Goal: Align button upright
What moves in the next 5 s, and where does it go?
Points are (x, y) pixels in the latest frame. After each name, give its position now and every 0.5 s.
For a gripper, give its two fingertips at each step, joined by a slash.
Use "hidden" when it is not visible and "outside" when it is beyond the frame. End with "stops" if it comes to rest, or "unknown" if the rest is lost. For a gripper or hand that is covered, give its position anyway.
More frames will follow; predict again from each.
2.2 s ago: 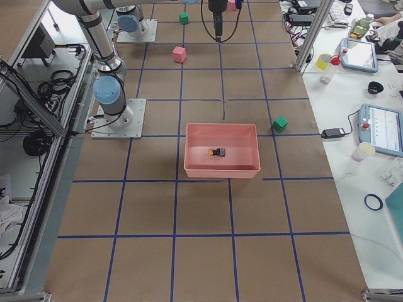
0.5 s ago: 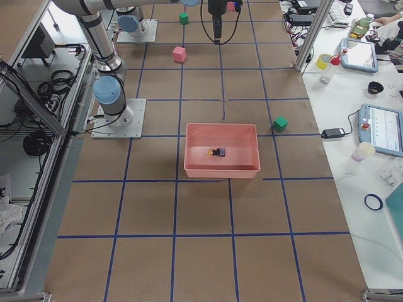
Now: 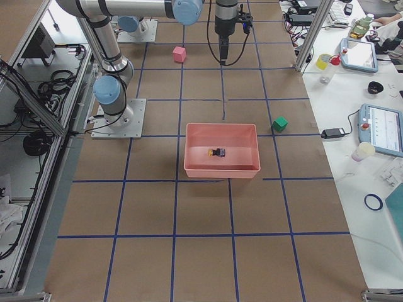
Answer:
black push button with yellow cap: (217, 152) (217, 152) (217, 152) (217, 152) (217, 152) (217, 153) (217, 153) (220, 140) (223, 123) (228, 102) (233, 80)
robot's right gripper: (222, 50)/(222, 63) (221, 83)/(221, 98) (221, 121)/(223, 137) (221, 133)/(222, 149) (220, 140)/(221, 155) (217, 144)/(219, 159) (217, 149)/(217, 157) (216, 145)/(217, 151) (223, 126)/(223, 133) (229, 91)/(229, 96) (234, 66)/(234, 71)

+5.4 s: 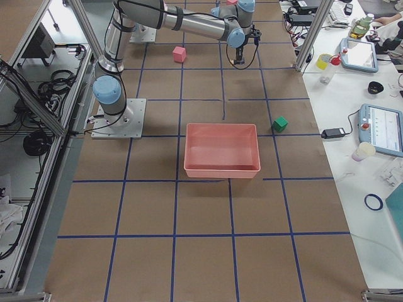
robot's left gripper: outside outside outside outside outside outside (225, 2)/(225, 10) (230, 18)/(231, 26) (233, 33)/(235, 41) (233, 46)/(235, 55) (233, 55)/(235, 63)
robot's right gripper: (237, 59)/(237, 64) (234, 56)/(234, 60) (233, 57)/(233, 61) (232, 60)/(232, 64) (232, 54)/(233, 64) (233, 42)/(234, 54) (229, 43)/(233, 56) (220, 39)/(225, 51) (220, 38)/(225, 50) (221, 37)/(223, 49) (220, 36)/(222, 48)

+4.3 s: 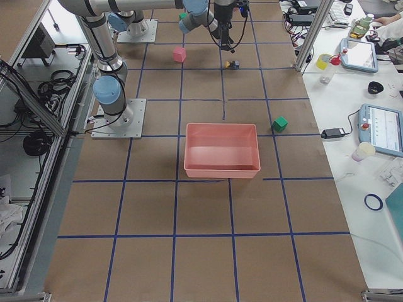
black push button with yellow cap: (232, 64) (232, 64) (232, 64) (232, 64) (234, 63) (236, 60) (239, 57) (237, 55) (232, 54) (227, 53) (224, 56)
robot's left gripper: (233, 43)/(235, 51) (233, 52)/(235, 61) (232, 58)/(234, 67) (232, 61)/(233, 69) (231, 62)/(232, 67) (232, 62)/(232, 66) (237, 57)/(237, 61) (237, 51)/(237, 56) (228, 49)/(228, 53) (225, 49)/(225, 52) (225, 52)/(226, 56)

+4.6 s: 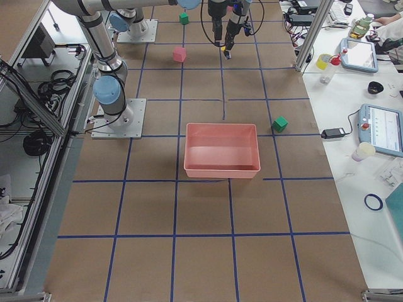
black push button with yellow cap: (225, 53) (224, 56) (223, 60) stops
robot's left gripper: (225, 49)/(226, 53) (224, 53)/(225, 57) (220, 58)/(222, 62) (221, 61)/(223, 64) (221, 58)/(226, 64) (227, 40)/(234, 46) (227, 7)/(228, 13) outside outside stops

